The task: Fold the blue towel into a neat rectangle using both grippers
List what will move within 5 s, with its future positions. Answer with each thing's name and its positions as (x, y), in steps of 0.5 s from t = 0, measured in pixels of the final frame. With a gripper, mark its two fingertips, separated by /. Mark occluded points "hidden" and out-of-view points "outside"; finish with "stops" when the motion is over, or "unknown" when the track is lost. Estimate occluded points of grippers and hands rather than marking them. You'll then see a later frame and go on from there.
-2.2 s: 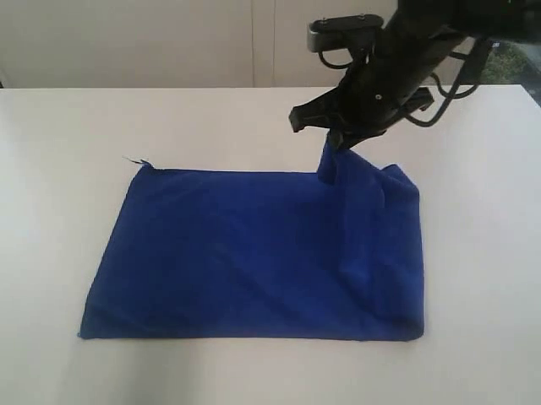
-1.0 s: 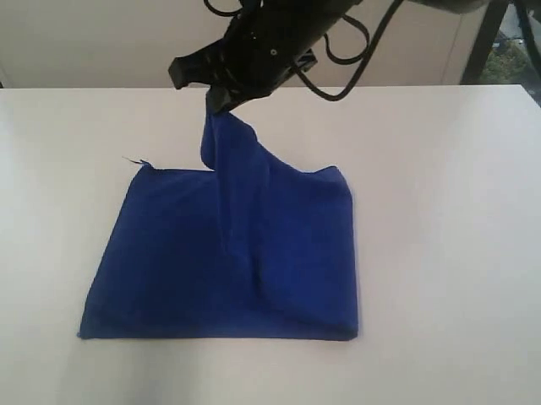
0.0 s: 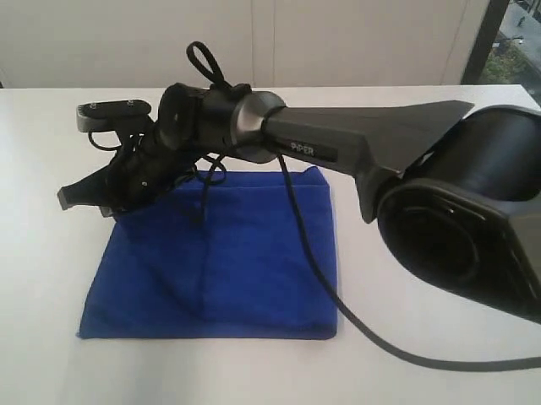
blue towel: (216, 256) (216, 256) (235, 244) (253, 233) (278, 224) (335, 220) (350, 224) (347, 229) (335, 231) (322, 234) (305, 234)
robot's right gripper: (100, 212)/(109, 210) (116, 165)/(143, 159) (197, 160)/(197, 160) (257, 179)/(257, 179) (345, 177)/(345, 177) (422, 206)/(422, 206) (432, 193)/(432, 193) (287, 199)/(288, 199) (269, 243)/(270, 243) (234, 249)/(234, 249) (208, 237)/(208, 237)

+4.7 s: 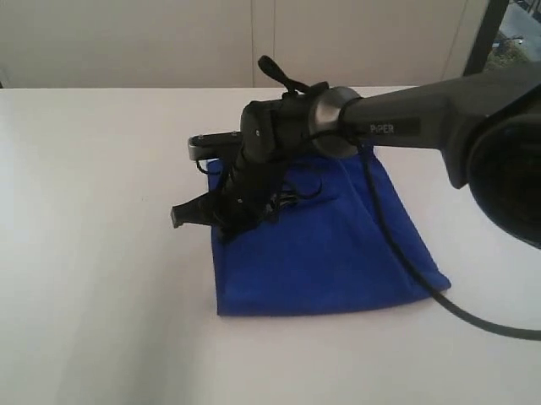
blue towel: (317, 235) (297, 233) stops
robot's right gripper: (221, 242)/(221, 242) (204, 233)/(205, 233) (218, 171)/(218, 171) (316, 149)/(316, 149) (328, 152)/(341, 155) (324, 166)/(335, 167) (329, 151)/(330, 151) (295, 172)/(296, 172) (285, 186)/(298, 187) (338, 167)/(354, 167) (329, 188)/(354, 189)

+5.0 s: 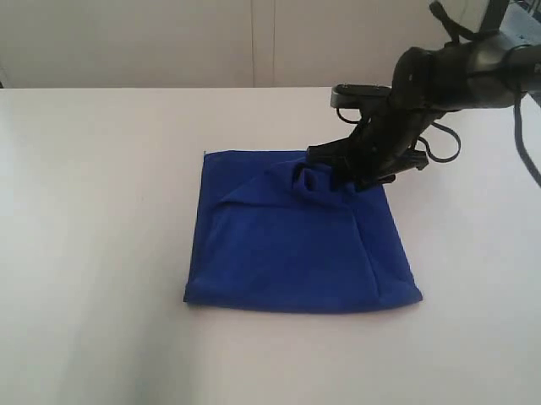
robot's right gripper: (329, 188)/(354, 189) (329, 182)/(330, 182) (329, 162)/(334, 163) (326, 194)/(347, 198) (330, 197)/(331, 198) (323, 154)/(324, 154) (304, 150)/(305, 150) (318, 152)/(319, 153) (315, 143)/(329, 148) (332, 149)/(352, 157) (335, 174)/(355, 180)

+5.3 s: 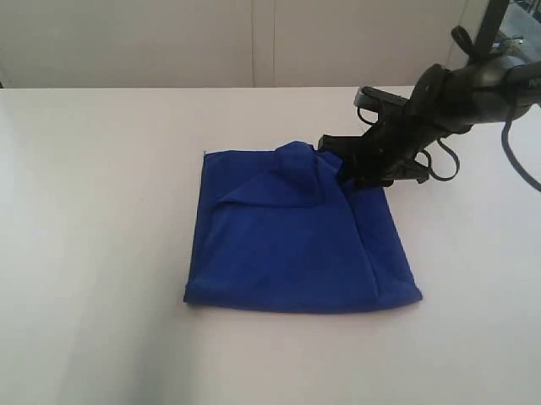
robot's right gripper: (336, 181)/(355, 187) (346, 184)/(346, 184) (343, 171)/(357, 175) (354, 183)/(369, 184) (360, 178)/(375, 179) (335, 171)/(349, 173) (335, 177)/(354, 179) (338, 180)/(351, 181) (339, 175)/(351, 176) (339, 180)/(350, 181) (345, 176)/(345, 176)

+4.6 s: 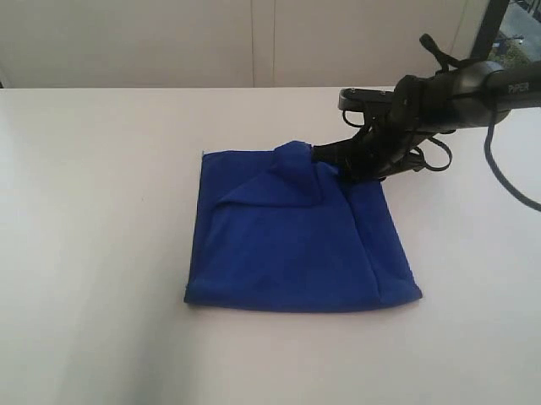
robot's left gripper: outside outside outside outside outside outside (182, 170)/(184, 172) (244, 169)/(246, 171) (296, 168)/(309, 197) (323, 164)/(338, 194) (321, 176)/(335, 205)
robot's right gripper: (339, 180)/(350, 181) (345, 176)/(345, 176) (347, 126)/(347, 126) (347, 132)/(348, 132) (347, 133)/(348, 133) (363, 140)/(363, 140) (348, 140)/(348, 140) (358, 116)/(358, 116) stops

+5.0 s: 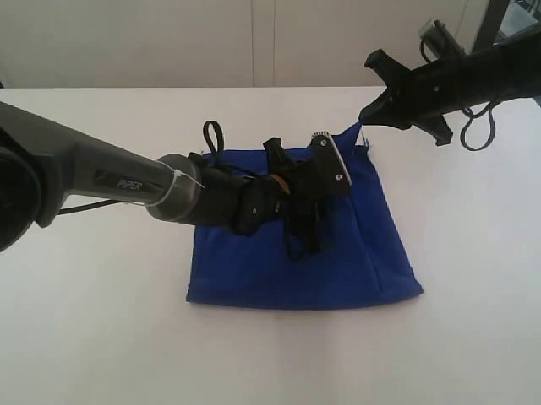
blue towel: (298, 230) (298, 230) (298, 227) (298, 216) (300, 215) (302, 231) (304, 246) (300, 241) (306, 234) (304, 221) (299, 218)
robot's left gripper: (321, 175)/(335, 204) (325, 185)/(327, 189) (317, 165)/(320, 169) (245, 121)/(249, 123) (207, 121)/(209, 124) (186, 227)/(188, 231) (186, 144)/(190, 146) (192, 125)/(197, 125) (204, 121)/(208, 121) (211, 103)/(215, 103) (206, 98)/(211, 97)
robot's right gripper: (361, 117)/(361, 117) (361, 118)/(361, 118) (354, 127)/(354, 127) (388, 118)/(388, 118) (462, 27)/(462, 27) (508, 114)/(508, 113) (460, 135)/(461, 135) (435, 132)/(435, 132) (423, 109)/(423, 109) (411, 101)/(411, 101) (394, 95)/(394, 95)

